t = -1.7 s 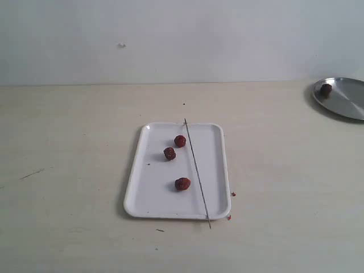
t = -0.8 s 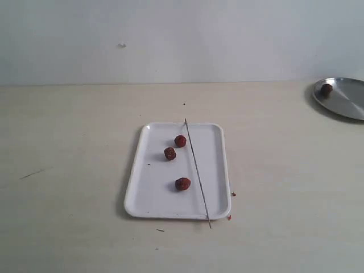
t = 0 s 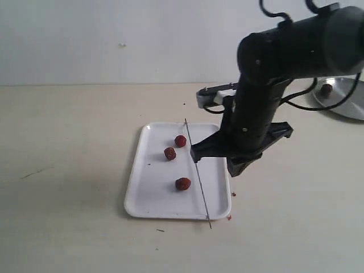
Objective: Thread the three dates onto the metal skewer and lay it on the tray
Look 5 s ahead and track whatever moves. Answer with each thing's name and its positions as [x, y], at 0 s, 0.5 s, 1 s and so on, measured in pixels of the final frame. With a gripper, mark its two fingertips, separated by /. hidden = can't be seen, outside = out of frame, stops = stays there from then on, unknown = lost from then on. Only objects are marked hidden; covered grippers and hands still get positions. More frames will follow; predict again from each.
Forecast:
thin metal skewer: [198, 173] [198, 173] [198, 173] [198, 173] [198, 173] [202, 145] [206, 112] [207, 60] [235, 47] [249, 49] [249, 50]
dark red date: [180, 141] [180, 141] [180, 141] [180, 141] [180, 141] [169, 148] [160, 154] stops
robot's left gripper: outside outside outside outside outside outside outside outside outside outside [91, 90]/[99, 96]
robot's right gripper: [230, 173]/[230, 173] [208, 189]/[223, 184] [201, 195]/[218, 189] [187, 198]/[204, 192] [193, 191]/[210, 186] [200, 195]/[203, 194] [214, 125]/[215, 124] [219, 73]/[219, 72] [277, 73]/[278, 72] [264, 75]/[265, 74] [264, 77]/[265, 76]

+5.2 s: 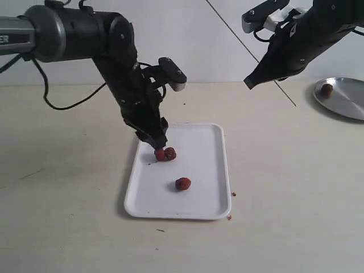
thin metal skewer: [249, 50] [249, 49] [248, 49] [248, 48] [248, 48] [248, 47] [247, 48] [233, 61] [192, 101] [190, 98] [188, 95]
dark red date: [170, 154] [170, 154] [170, 154] [170, 153] [170, 152] [171, 150] [171, 148] [171, 141] stops
robot's left gripper: [148, 130]/[160, 148] [156, 134]/[170, 154] [154, 146]/[166, 167] [156, 147]/[167, 168] [158, 150]/[166, 164] [159, 151]/[166, 163] [160, 153]/[165, 161] [148, 77]/[158, 74] [137, 32]/[144, 21] [137, 30]/[143, 19] [144, 31]/[151, 20]
robot's right gripper: [264, 77]/[265, 76] [264, 76]/[265, 75] [262, 74]/[263, 74] [261, 73]/[262, 73] [261, 72]/[262, 72] [261, 72]/[262, 71] [260, 71]/[260, 70] [243, 97]/[244, 97] [204, 127]/[205, 126] [194, 120]/[195, 120] [195, 119]/[195, 119]

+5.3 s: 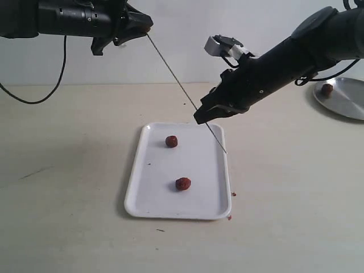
thin metal skewer: [187, 93] [184, 86] [182, 78] [180, 74] [177, 68] [178, 61] [179, 54] [196, 59] [220, 67] [233, 72] [231, 72]
dark red date: hidden hidden hidden hidden hidden hidden hidden hidden [218, 60] [230, 63] [228, 64]
robot's left gripper: [146, 32]/[153, 21] [148, 35]/[155, 25] [171, 45]/[179, 36] [170, 46]/[179, 38] [166, 46]/[175, 38] [176, 49]/[185, 40] [178, 53]/[188, 45] [170, 57]/[191, 41] [150, 80]/[172, 76] [167, 109]/[189, 125] [161, 131]/[183, 145]
robot's right gripper: [196, 119]/[196, 119] [192, 115]/[193, 115] [184, 100]/[185, 99] [182, 96]/[183, 96] [182, 94]/[183, 94] [184, 82]/[185, 82] [185, 78]/[186, 78] [186, 83]/[187, 83] [235, 93]/[236, 93] [240, 94]/[241, 94] [238, 95]/[238, 95]

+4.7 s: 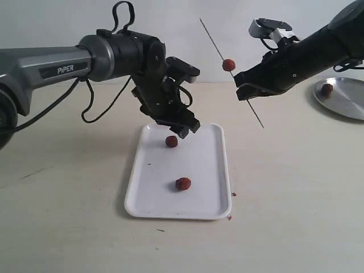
thin metal skewer: [232, 73] [231, 72] [230, 71] [230, 71] [230, 71] [230, 71] [229, 72] [229, 85] [230, 106] [223, 106] [215, 101]
dark red date: [229, 65] [228, 63] [227, 63] [227, 63] [225, 65] [225, 65] [224, 66] [222, 80] [221, 102] [215, 103] [208, 100]
dark red date: [171, 141] [171, 141] [171, 141] hidden hidden hidden hidden hidden hidden hidden [139, 55]
robot's left gripper: [165, 122]/[187, 136] [160, 134]/[182, 147] [165, 139]/[181, 148] [163, 142]/[179, 150] [166, 143]/[178, 149] [167, 142]/[178, 148] [168, 139]/[178, 143] [177, 106]/[184, 102] [159, 72]/[164, 64] [150, 60]/[154, 52] [142, 61]/[146, 52]
robot's right gripper: [239, 96]/[239, 96] [237, 94]/[238, 94] [237, 94]/[238, 94] [237, 94]/[238, 94] [237, 94]/[238, 94] [237, 94]/[238, 94] [237, 94]/[238, 94] [241, 106]/[241, 106] [249, 129]/[249, 128] [242, 126]/[243, 125] [236, 123]/[236, 123]

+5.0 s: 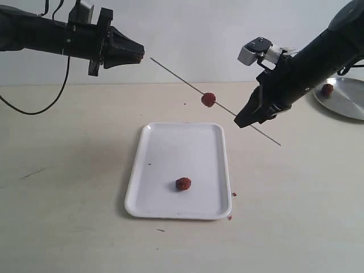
thin metal skewer: [216, 101] [214, 101] [213, 100] [213, 99] [212, 96] [204, 84] [202, 79] [202, 73] [225, 75] [239, 76] [240, 76]
dark red date: [208, 100] [207, 100] [207, 99] [208, 97] [207, 94] [201, 84] [199, 78] [202, 73] [220, 72] [233, 72] [233, 71]
dark red date: [138, 55] [143, 54] [143, 53] [144, 53] [146, 53] hidden hidden [193, 63] [212, 63] [225, 64] [226, 63]
robot's left gripper: [141, 60]/[145, 52] [146, 59]/[150, 51] [145, 59]/[148, 51] [145, 59]/[148, 51] [152, 61]/[155, 52] [184, 72]/[189, 64] [191, 76]/[197, 68] [182, 78]/[195, 58] [168, 116]/[186, 111] [180, 155]/[198, 170] [176, 178]/[197, 200]
robot's right gripper: [236, 123]/[237, 123] [235, 123]/[235, 123] [235, 123]/[235, 122] [235, 120]/[236, 120] [236, 120]/[236, 120] [226, 111]/[226, 110] [222, 105]/[222, 105] [223, 101]/[223, 101] [235, 96]/[235, 96] [252, 97]/[252, 97] [252, 97]/[253, 97]

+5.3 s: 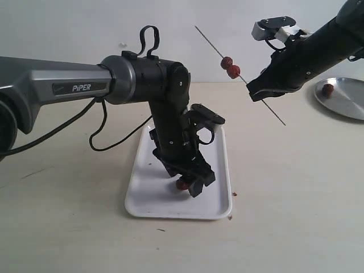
thin metal skewer: [240, 76] [240, 76] [240, 76] [240, 75] [236, 79] [219, 87] [203, 88] stops
dark red date: [233, 71] [233, 71] [233, 71] [233, 71] [229, 75] [212, 82] [196, 84] stops
dark red date: [226, 63] [226, 63] [226, 63] [226, 63] [223, 66] [206, 73] [189, 74] stops
dark red date: [183, 184] [183, 185] [183, 185] [183, 185] hidden [161, 36] [156, 28] [159, 29] stops
robot's left gripper: [177, 176]/[199, 195] [179, 181]/[193, 193] [181, 183]/[191, 191] [184, 176]/[194, 184] [175, 86]/[185, 83] [156, 33]/[163, 23] [153, 31]/[160, 22] [157, 32]/[164, 23] stops
robot's right gripper: [252, 97]/[253, 97] [252, 97]/[253, 97] [252, 97]/[253, 97] [252, 97]/[253, 96] [249, 94]/[249, 94] [222, 109]/[222, 109] [214, 112]/[214, 112] stops

